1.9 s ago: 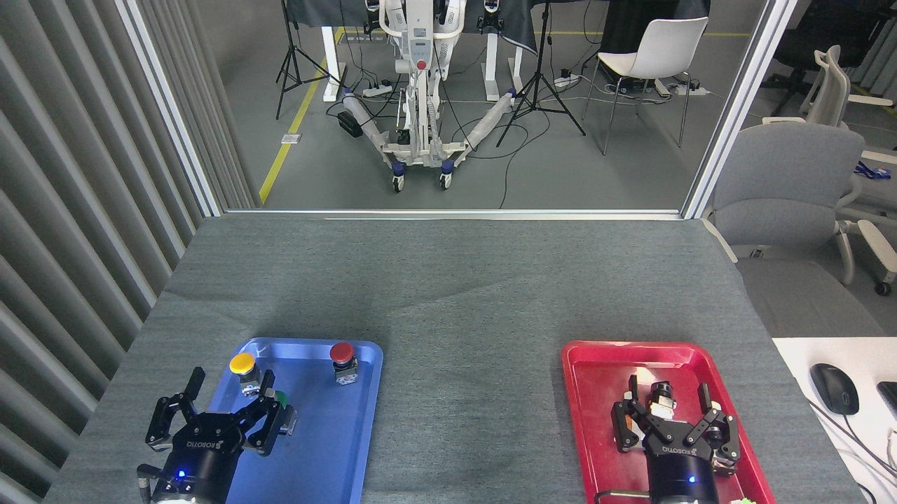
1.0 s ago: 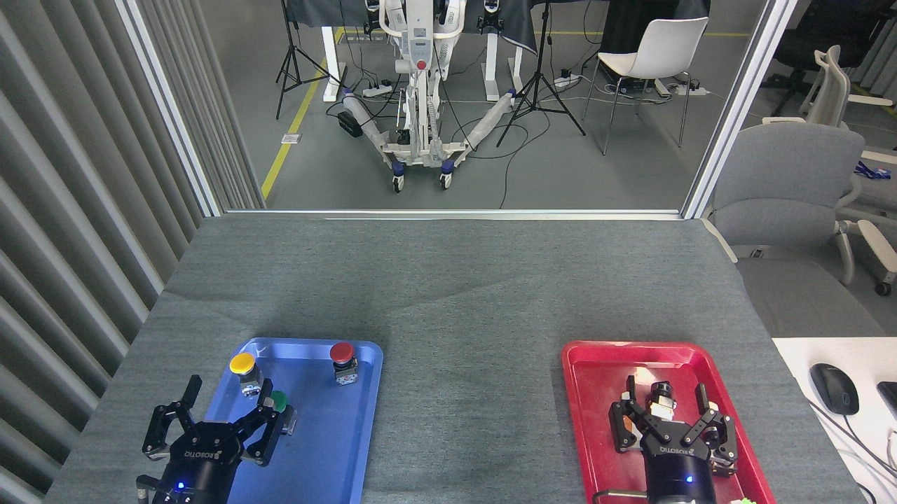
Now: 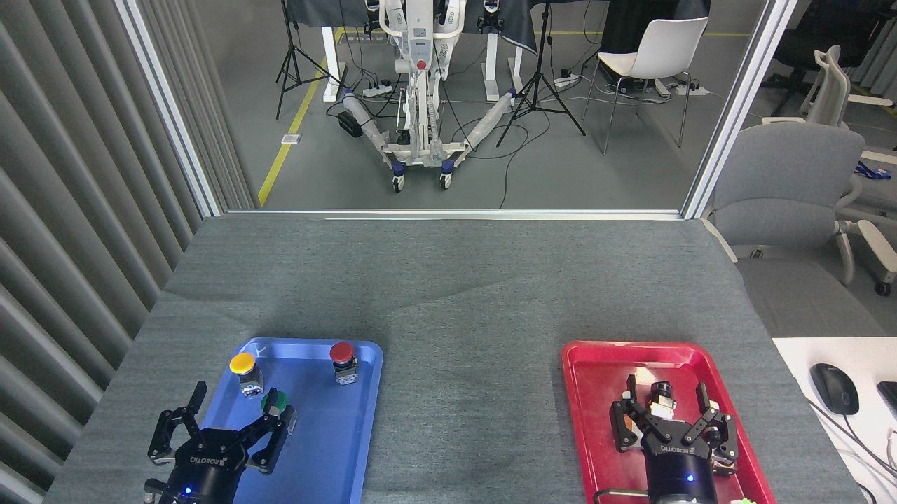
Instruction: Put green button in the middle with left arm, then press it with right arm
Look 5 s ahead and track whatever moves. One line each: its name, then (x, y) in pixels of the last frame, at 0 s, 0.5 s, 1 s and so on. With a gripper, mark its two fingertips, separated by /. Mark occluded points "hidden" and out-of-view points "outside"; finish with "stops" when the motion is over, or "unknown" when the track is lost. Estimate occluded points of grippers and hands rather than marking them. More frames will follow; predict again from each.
robot's left gripper: (204, 380)/(269, 384) (204, 380)/(269, 385) (203, 384)/(268, 389) (202, 385)/(267, 390) (204, 388)/(268, 393) (217, 387)/(280, 396) (220, 383)/(283, 392) (225, 386)/(286, 395) (235, 406)/(291, 413) (242, 406)/(295, 412) (266, 398)/(291, 401)

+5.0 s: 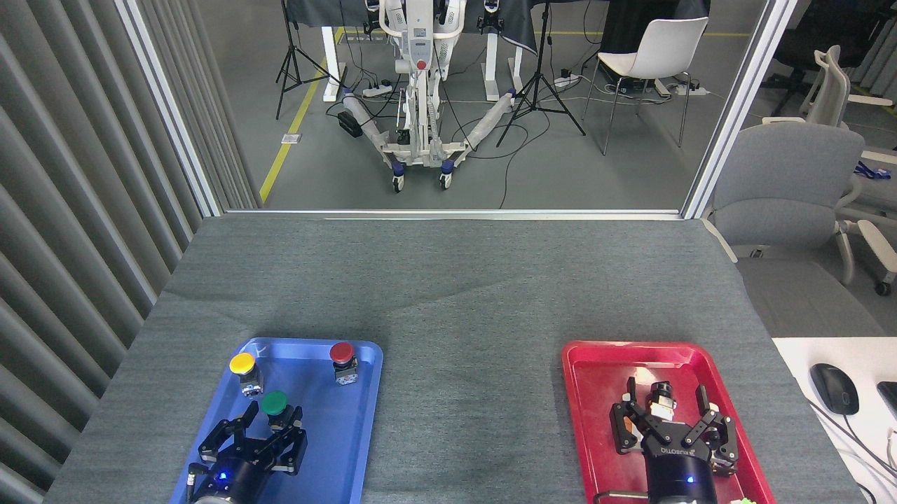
green push button: (279, 412) (297, 409) (433, 399) (491, 418) (485, 423) stops
robot's left gripper: (268, 398)/(289, 400) (303, 398)/(303, 398) (439, 388)/(439, 388) (495, 411)/(495, 411) (477, 402)/(500, 418) (463, 396)/(509, 427) (424, 379)/(475, 408) (253, 373)/(311, 378) (252, 368)/(310, 372) (255, 362)/(312, 366) (263, 352)/(318, 358)
robot's right gripper: (698, 387)/(635, 380) (699, 387)/(635, 381) (698, 387)/(634, 381) (698, 387)/(634, 381) (698, 387)/(634, 381) (697, 389)/(634, 382) (695, 389)/(631, 382) (689, 387)/(635, 381) (579, 383)/(579, 383) (514, 396)/(514, 396) (483, 400)/(483, 400)

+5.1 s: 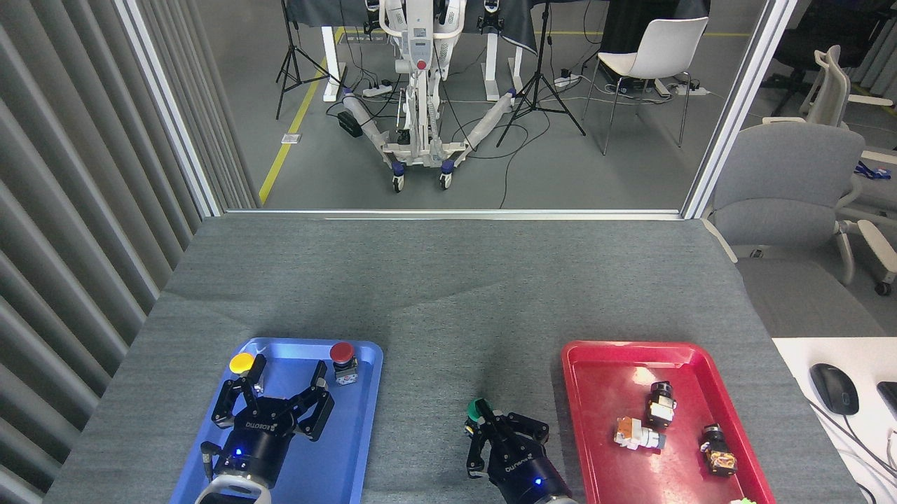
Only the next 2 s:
robot's left gripper: (263, 352)/(319, 357) (264, 351)/(319, 356) (263, 354)/(317, 359) (251, 369)/(306, 371) (241, 379)/(297, 380)
robot's right gripper: (480, 405)/(480, 405) (493, 368)/(481, 372) (611, 352)/(554, 356) (637, 384)/(578, 383) (646, 387)/(586, 388)

